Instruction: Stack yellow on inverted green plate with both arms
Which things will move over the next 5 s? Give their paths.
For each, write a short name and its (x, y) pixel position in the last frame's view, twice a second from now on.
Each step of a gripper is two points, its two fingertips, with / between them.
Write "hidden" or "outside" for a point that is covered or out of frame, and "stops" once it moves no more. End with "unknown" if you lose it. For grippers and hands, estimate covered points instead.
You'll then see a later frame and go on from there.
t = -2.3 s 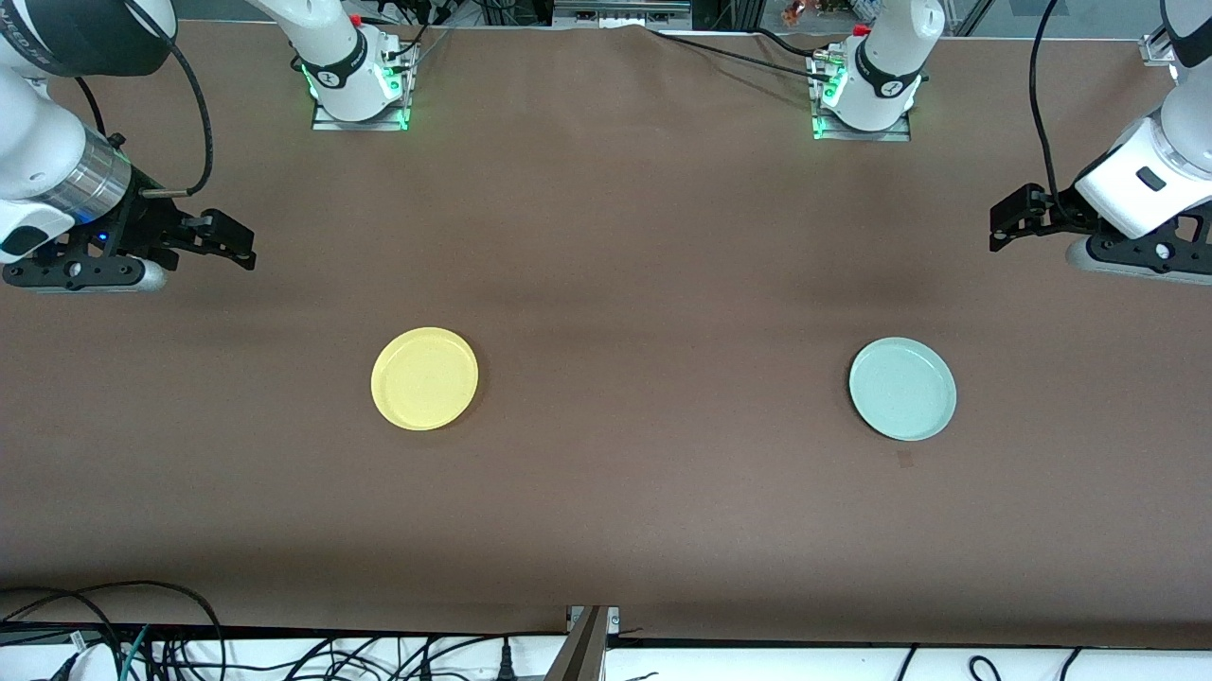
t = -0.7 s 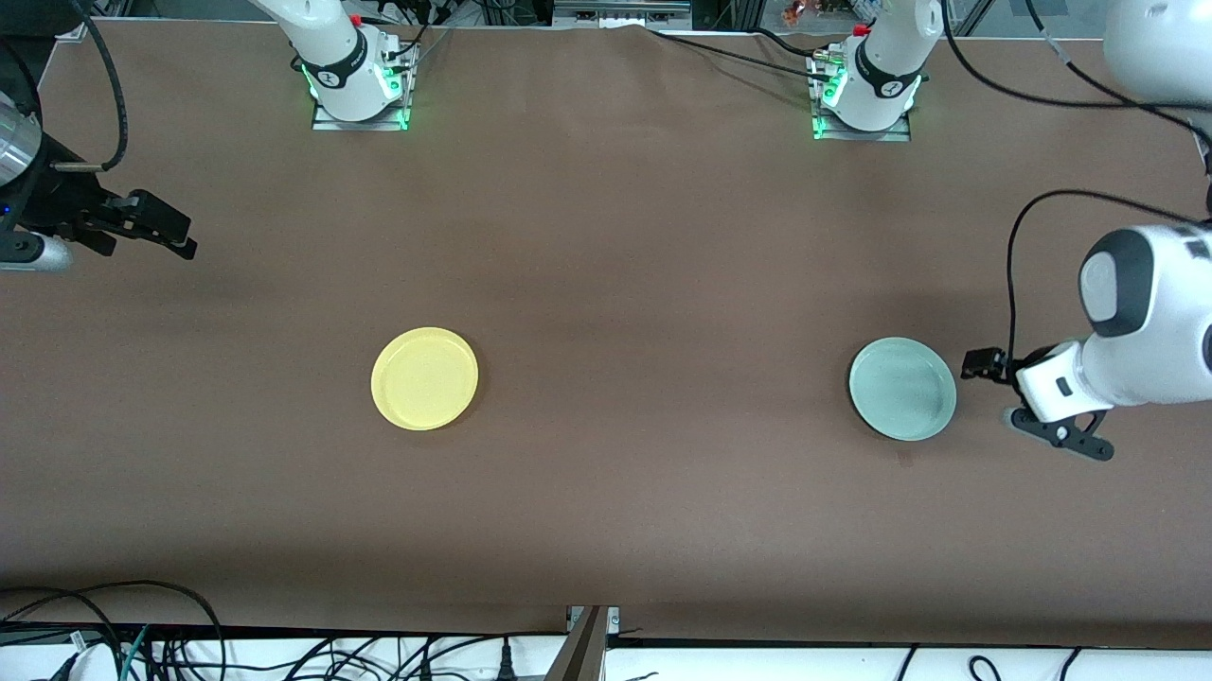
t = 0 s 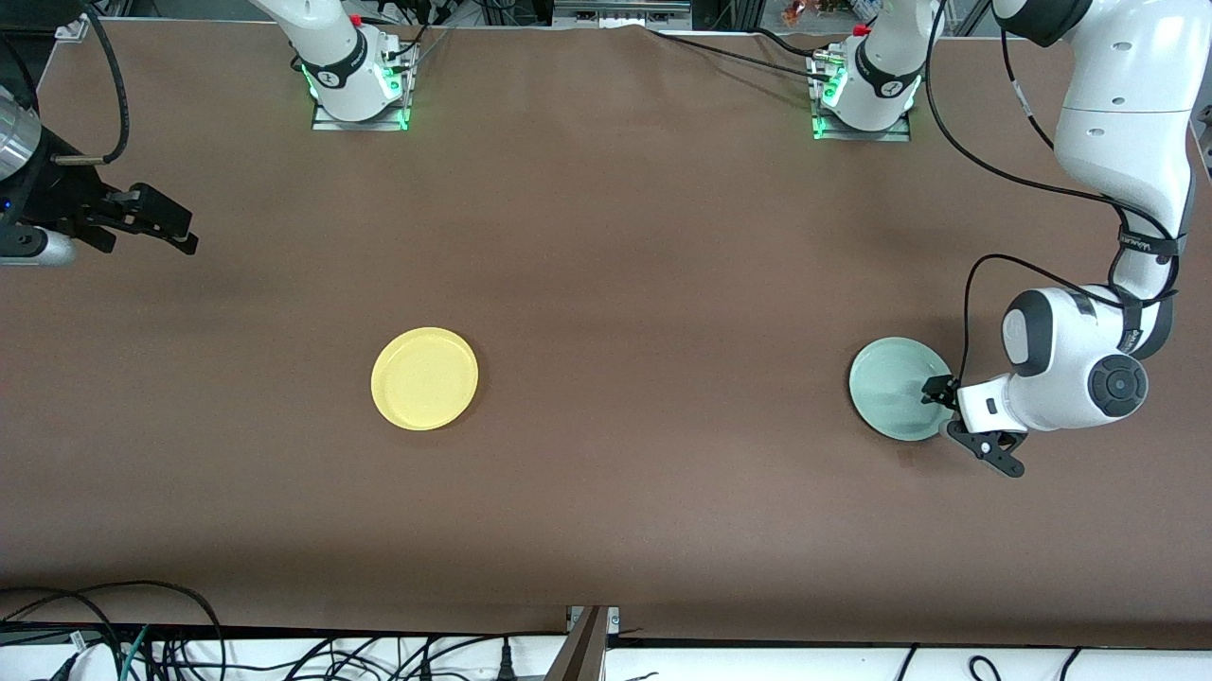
pale green plate: (901, 388) (899, 385) (887, 378) (853, 364) (818, 359) (764, 361) (709, 361) (687, 348) (668, 341) (652, 337) (644, 356)
robot's left gripper: (926, 399)/(970, 428) (930, 405)/(952, 422) (930, 412)/(931, 413) (913, 394)/(915, 395) (853, 388)/(854, 390) (776, 383)/(778, 384) (724, 356)/(725, 356) (698, 339)/(699, 339) (641, 331)/(659, 334) (579, 315)/(630, 321) (596, 353)/(654, 352)
robot's right gripper: (115, 246)/(190, 248) (109, 245)/(184, 248) (109, 246)/(184, 248) (114, 246)/(189, 248) (126, 249)/(200, 250) (136, 244)/(210, 245) (143, 241)/(217, 240) stops

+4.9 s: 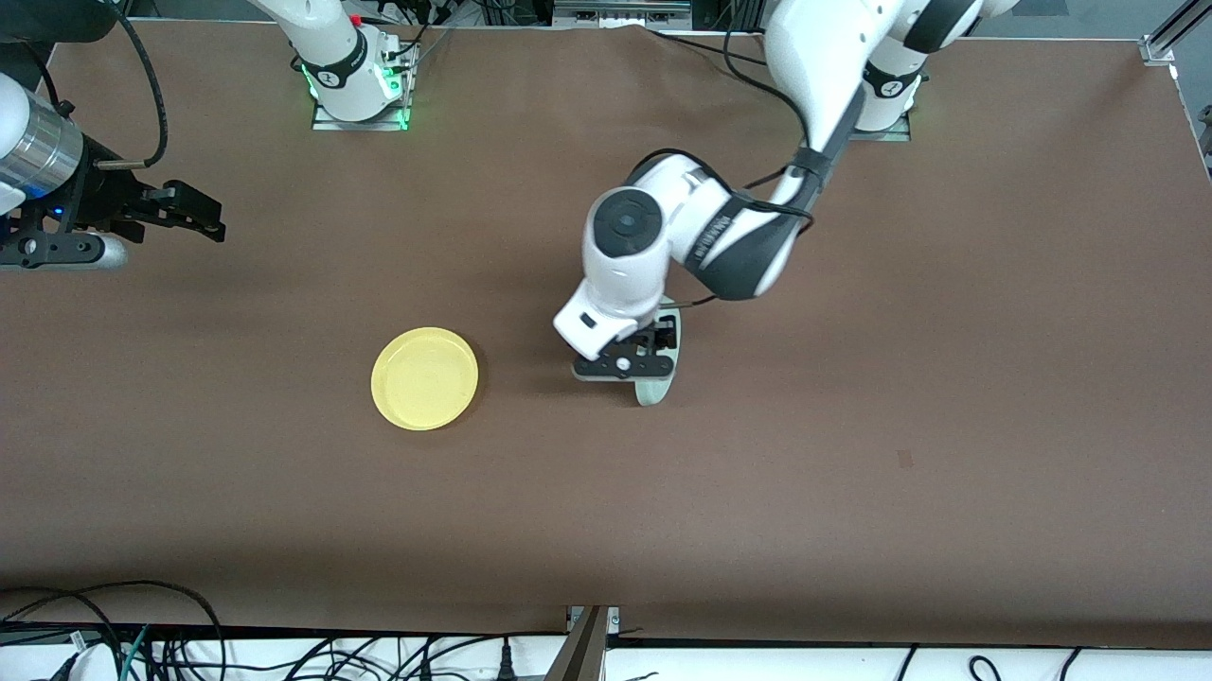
pale green plate: (655, 352) (622, 364) stops
yellow plate: (424, 378) (424, 378) (424, 378) (424, 378) (424, 378) (424, 378) (424, 378) (436, 382) (455, 387) (574, 380) (617, 377)
robot's left gripper: (591, 348)/(648, 348) (579, 363)/(637, 362) (716, 381)/(781, 381) (880, 347)/(956, 354) (983, 295)/(1065, 298) (1001, 237)/(1078, 237) stops
robot's right gripper: (145, 236)/(219, 235) (145, 235)/(219, 235) (146, 235)/(219, 235) (185, 272)/(252, 272) (261, 331)/(319, 330) (317, 376)/(367, 375) (349, 384)/(383, 383) (371, 380)/(374, 380) (391, 382)/(392, 382) (520, 368)/(521, 368) (572, 363)/(573, 363)

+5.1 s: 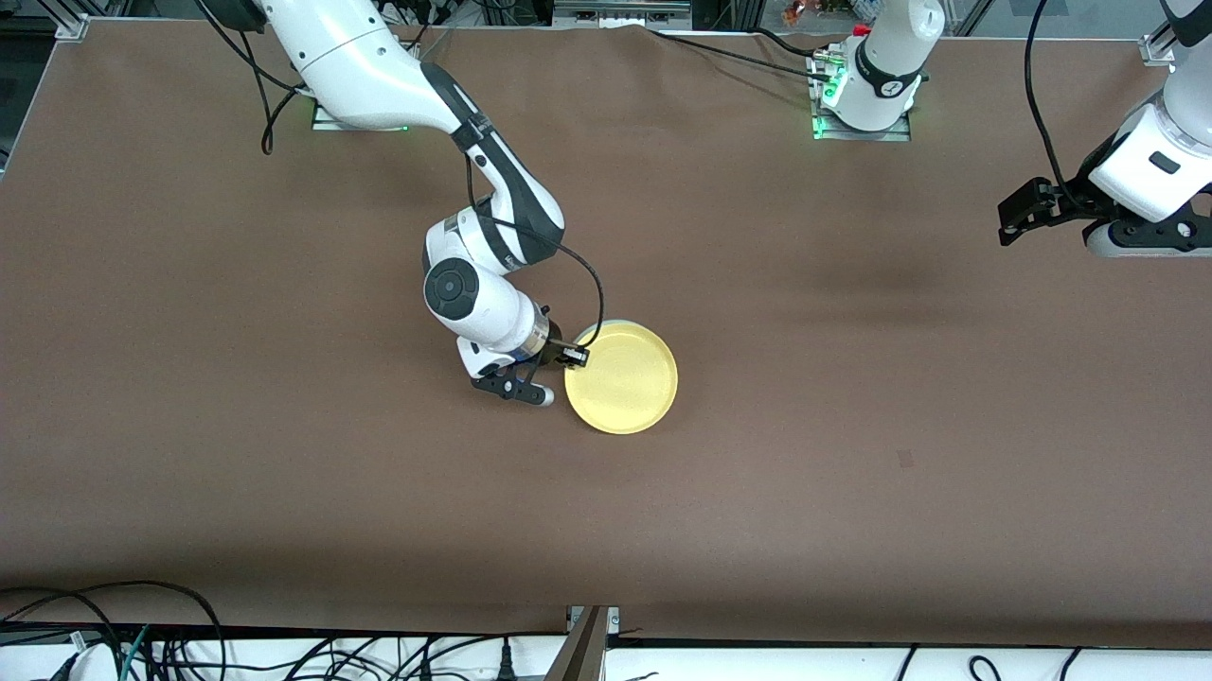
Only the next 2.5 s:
robot's right gripper: (570, 363)/(572, 364) (571, 359)/(572, 359) (569, 354)/(578, 356) (473, 355)/(517, 371) (329, 302)/(386, 321) (187, 220)/(255, 231)

